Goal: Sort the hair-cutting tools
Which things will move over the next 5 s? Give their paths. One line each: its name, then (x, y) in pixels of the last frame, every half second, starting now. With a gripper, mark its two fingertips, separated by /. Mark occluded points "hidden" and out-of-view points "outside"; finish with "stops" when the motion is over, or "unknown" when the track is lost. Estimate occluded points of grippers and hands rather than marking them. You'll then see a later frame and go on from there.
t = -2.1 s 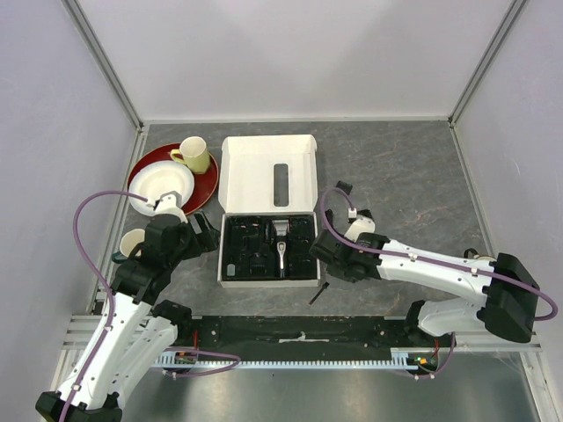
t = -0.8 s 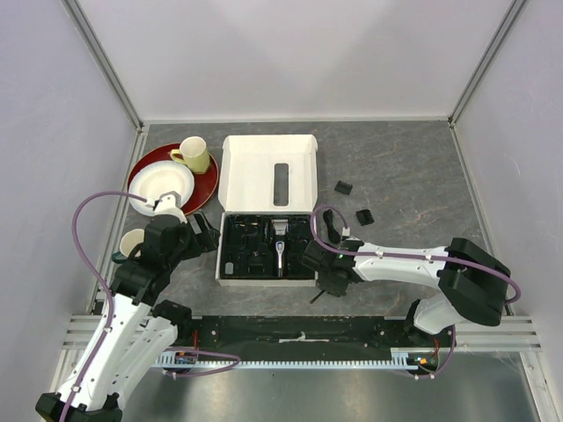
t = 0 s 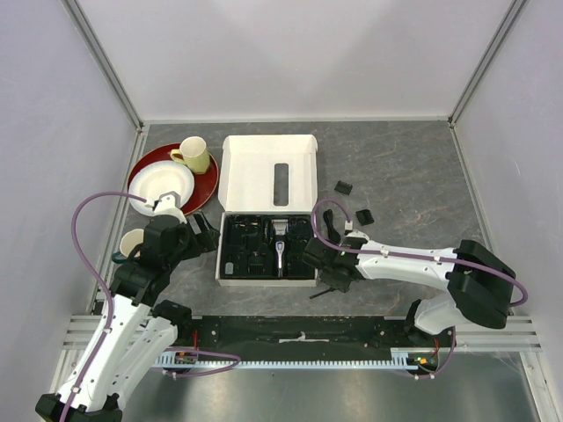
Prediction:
small black cleaning brush: (321, 293) (321, 293) (321, 293) (325, 295) (324, 295) (325, 294) (326, 287) (327, 271) hidden hidden hidden
robot's left gripper: (192, 239)/(217, 232) (192, 239)/(217, 232) (192, 239)/(217, 232) (192, 239)/(218, 232) (192, 239)/(217, 232) (192, 239)/(217, 232) (204, 236)/(228, 232) (233, 234)/(251, 237) (203, 246)/(226, 237) (217, 262)/(227, 256) (225, 261)/(238, 254)
robot's right gripper: (326, 280)/(336, 285) (319, 286)/(327, 291) (325, 289)/(332, 294) (326, 285)/(333, 289) (327, 287)/(328, 287) (328, 286)/(328, 286) (329, 280)/(329, 280) (328, 259)/(328, 259) (286, 241)/(286, 241) (256, 244)/(256, 244) (252, 245)/(252, 245)

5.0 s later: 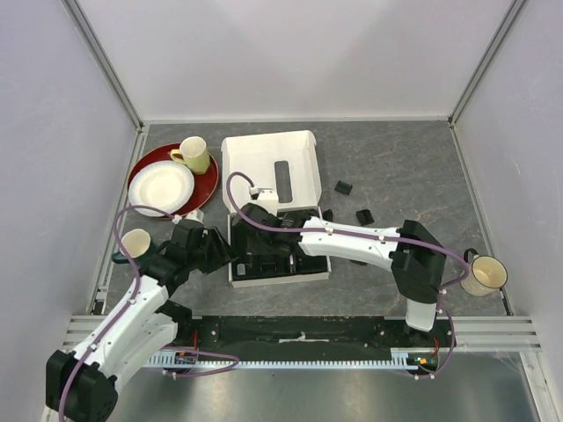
robot's left gripper: (226, 261)/(238, 254) (214, 250)/(233, 240) (203, 248)/(224, 240) stops
robot's right gripper: (252, 244)/(252, 244) (251, 251)/(251, 251) (253, 252)/(253, 252) (252, 253)/(252, 253) (253, 255)/(253, 255) (254, 261)/(254, 261) (255, 262)/(255, 262) (253, 265)/(253, 265) (252, 267)/(252, 267) (254, 262)/(254, 262) (307, 234)/(325, 235)

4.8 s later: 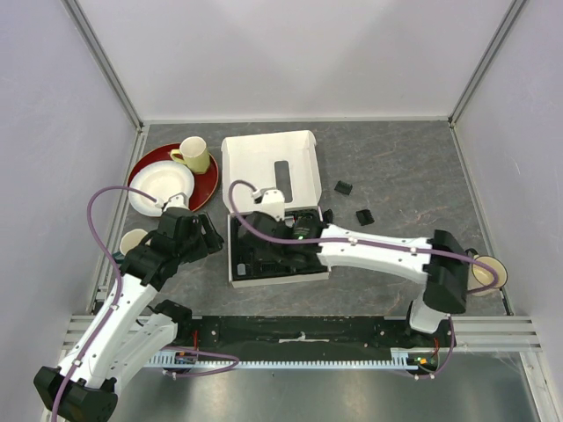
black clipper guard comb: hidden (359, 258) (359, 258) (359, 258) (360, 258) (363, 259) (365, 257) (364, 258) (363, 258) (371, 264) (378, 270)
robot's right gripper: (261, 244)/(264, 243) (338, 237)/(365, 240) (354, 252)/(384, 258) (352, 250)/(378, 258) (353, 251)/(372, 259) (358, 251)/(372, 257) (350, 229)/(363, 234) (356, 255)/(380, 262) (356, 250)/(373, 255) (356, 250)/(372, 254) (354, 237)/(365, 240)

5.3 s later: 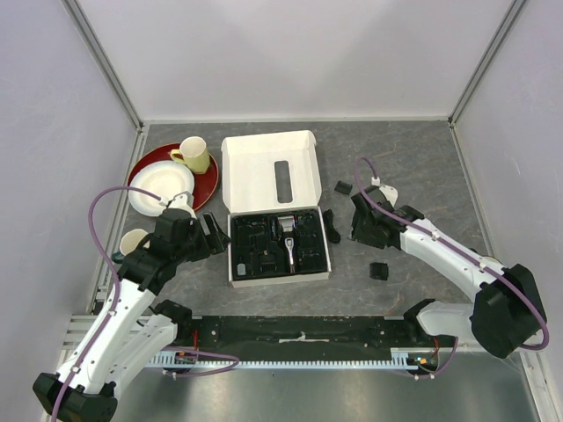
black clipper guard comb: (379, 271) (379, 271) (379, 271) (371, 269) (368, 267) (367, 267) (361, 264) (348, 234) (341, 203) (338, 193) (339, 193)
robot's left gripper: (205, 246)/(228, 239) (223, 245)/(243, 243) (247, 249)/(262, 254) (265, 251)/(280, 255) (265, 244)/(282, 247) (259, 243)/(278, 247) (254, 243)/(273, 247) (271, 232)/(288, 239) (314, 214)/(333, 222) (330, 193)/(345, 198) (338, 194)/(341, 195)
robot's right gripper: (352, 236)/(368, 241) (366, 256)/(392, 265) (367, 265)/(392, 276) (347, 266)/(368, 277) (358, 258)/(382, 262) (355, 265)/(379, 266) (355, 265)/(371, 267) (342, 222)/(354, 233) (339, 185)/(346, 201) stops

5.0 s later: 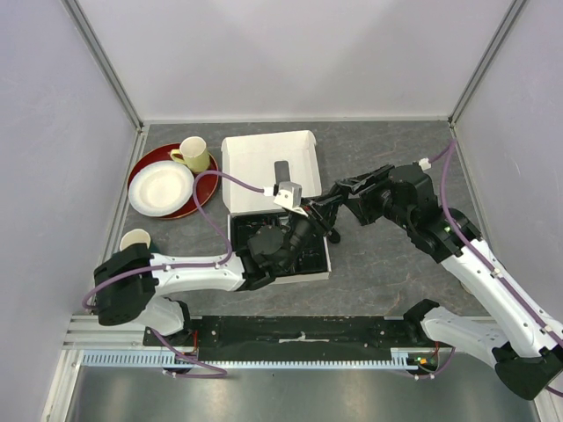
robot's left gripper: (336, 193)/(342, 195) (343, 195)/(343, 195) (316, 217)/(316, 217) (300, 240)/(300, 240) (311, 250)/(311, 250) (311, 255)/(311, 255) (313, 256)/(313, 256) (309, 258)/(314, 257) (298, 258)/(308, 257) (308, 257)/(313, 257) (310, 258)/(314, 258)
robot's right gripper: (339, 182)/(344, 199) (338, 178)/(348, 205) (356, 201)/(377, 218) (355, 215)/(382, 226) (354, 220)/(381, 231) (353, 225)/(380, 237) (353, 228)/(380, 240) (353, 230)/(379, 242) (352, 232)/(378, 245) (351, 234)/(377, 246) (351, 237)/(377, 249)

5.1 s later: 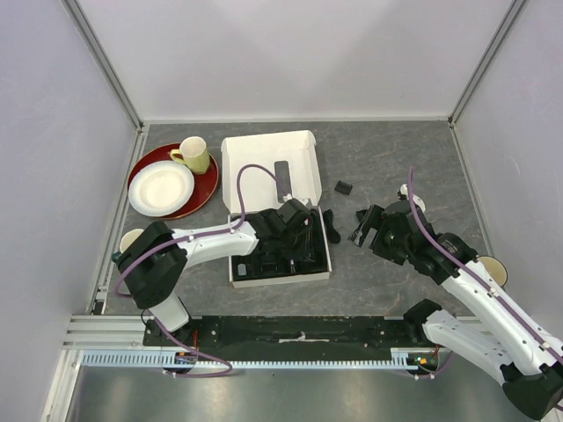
black clipper guard comb: (364, 217) (364, 217) (364, 217) (364, 217) (364, 216) (362, 214) (363, 208) (364, 204) (364, 205) (361, 205) (351, 206)
robot's left gripper: (309, 258)/(314, 258) (288, 235)/(309, 238) (258, 227)/(286, 232) (252, 228)/(280, 233) (251, 228)/(279, 233) (251, 229)/(279, 233) (283, 222)/(305, 228) (329, 207)/(348, 216) (357, 199)/(371, 208) (363, 205)/(365, 206) (360, 206)/(360, 206)
robot's right gripper: (351, 237)/(377, 249) (354, 225)/(383, 236) (356, 196)/(374, 217) (359, 200)/(370, 221) (363, 204)/(373, 225) (364, 208)/(370, 220) (367, 198)/(372, 212) (369, 196)/(372, 211) (368, 199)/(371, 214) (368, 198)/(371, 213) (373, 189)/(384, 218)

